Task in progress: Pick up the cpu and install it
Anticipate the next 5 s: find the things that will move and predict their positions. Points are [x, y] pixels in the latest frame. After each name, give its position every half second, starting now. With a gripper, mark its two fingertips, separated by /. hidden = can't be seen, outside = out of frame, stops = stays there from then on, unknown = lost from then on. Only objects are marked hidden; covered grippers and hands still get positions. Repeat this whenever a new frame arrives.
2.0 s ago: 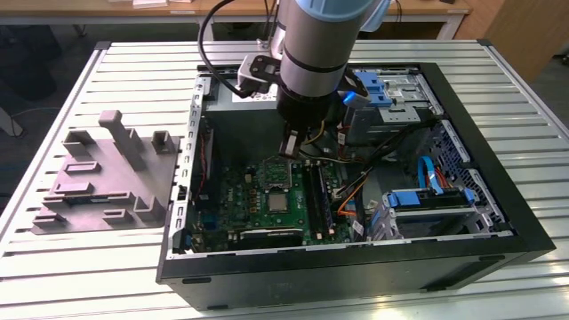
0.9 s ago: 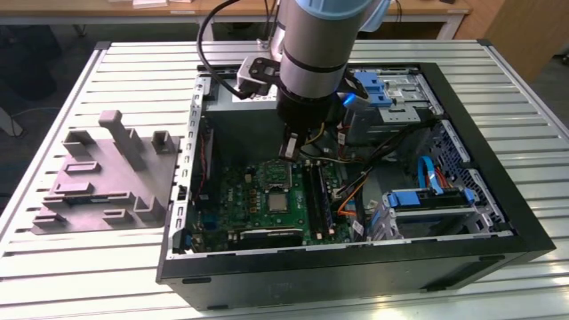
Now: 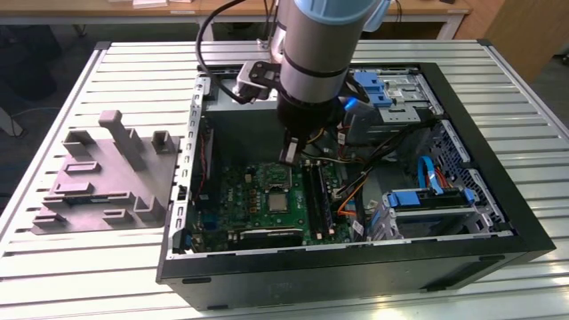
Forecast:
metal CPU socket load plate: [276, 175] [276, 177] [276, 180] [277, 190] [277, 204] stops
gripper: [293, 163]/[292, 163] [293, 166]/[293, 166] [293, 169]/[293, 169] [294, 172]/[293, 172] [294, 174]/[294, 174] [291, 176]/[291, 176] [291, 176]/[291, 177] [291, 176]/[291, 177] [291, 177]/[291, 177] [291, 177]/[291, 177] [295, 176]/[295, 176]

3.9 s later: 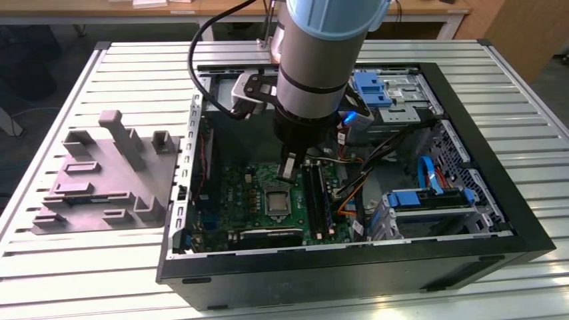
gripper: [291, 177]/[291, 177] [291, 177]/[291, 177] [294, 176]/[294, 177] [299, 175]/[299, 176] [299, 174]/[299, 174] [302, 170]/[302, 170] [304, 166]/[304, 167] [306, 164]/[305, 164] [305, 162]/[305, 162] [304, 160]/[303, 160] [301, 160]/[301, 160]

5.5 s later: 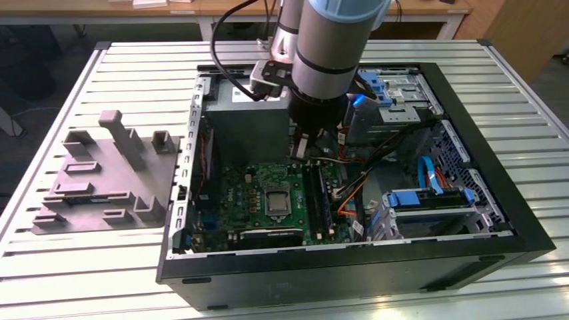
gripper: [301, 160]/[301, 161] [301, 164]/[301, 164] [300, 165]/[300, 165] [300, 168]/[300, 168] [300, 171]/[300, 171] [300, 172]/[300, 172] [300, 172]/[300, 172] [300, 172]/[300, 172] [298, 173]/[298, 174] [299, 179]/[299, 179] [299, 182]/[299, 182]

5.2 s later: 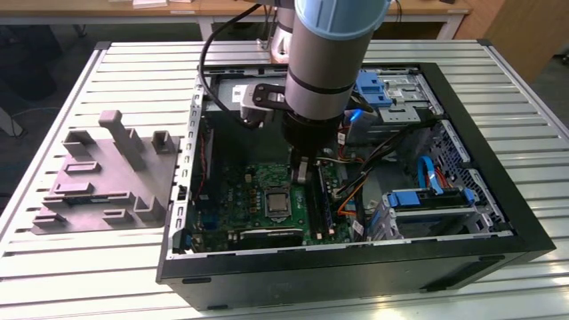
gripper: [299, 182]/[299, 182] [299, 184]/[299, 185] [299, 186]/[299, 186] [299, 187]/[299, 188] [299, 187]/[299, 188] [299, 187]/[299, 188] [299, 187]/[299, 188] [298, 189]/[298, 189] [298, 191]/[298, 191] [298, 194]/[298, 194] [298, 196]/[298, 196]

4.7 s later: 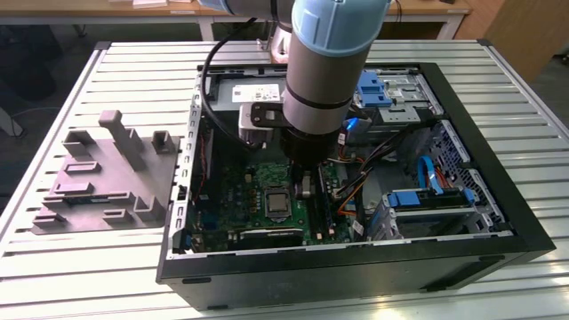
gripper: [298, 195]/[298, 195] [298, 197]/[298, 197] [298, 200]/[298, 200] [298, 202]/[298, 203] [298, 205]/[298, 205] [298, 207]/[298, 208] stops

